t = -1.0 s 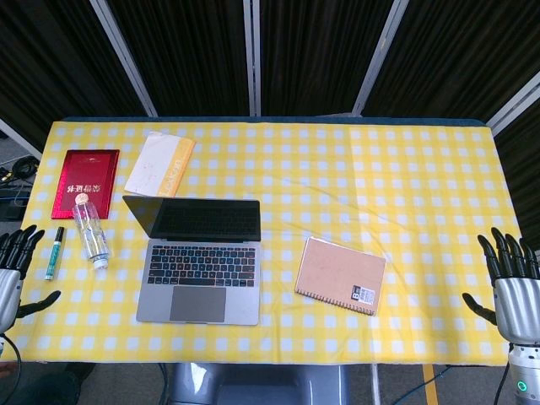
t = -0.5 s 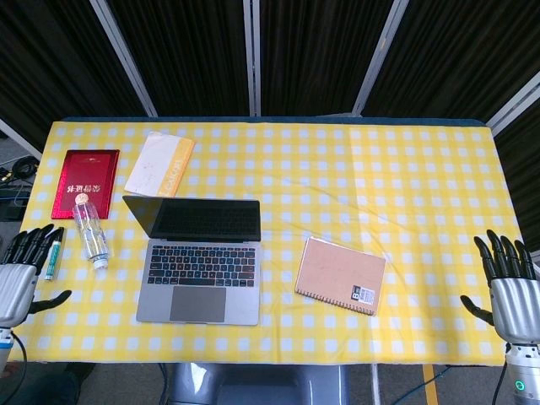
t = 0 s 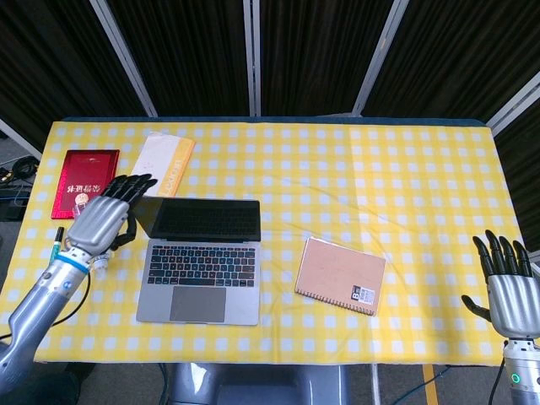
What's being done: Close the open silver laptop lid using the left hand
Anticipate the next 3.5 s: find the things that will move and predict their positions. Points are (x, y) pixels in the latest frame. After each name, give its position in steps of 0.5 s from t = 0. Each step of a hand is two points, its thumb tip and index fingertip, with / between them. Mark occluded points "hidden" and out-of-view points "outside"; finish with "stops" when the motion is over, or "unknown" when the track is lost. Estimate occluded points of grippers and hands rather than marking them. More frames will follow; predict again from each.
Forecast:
silver laptop: (199, 261) (199, 262) (199, 266) (200, 283) stops
left robot hand: (131, 214)/(157, 181) (167, 207)/(193, 182) (172, 215)/(195, 207) (175, 248)/(200, 247) (165, 283)/(186, 285) (167, 296)/(187, 301) (170, 301)/(191, 306) (164, 287)/(191, 286)
right robot hand: (462, 296)/(474, 237) (469, 293)/(483, 235) (469, 293)/(482, 235) (471, 293)/(485, 234) stops

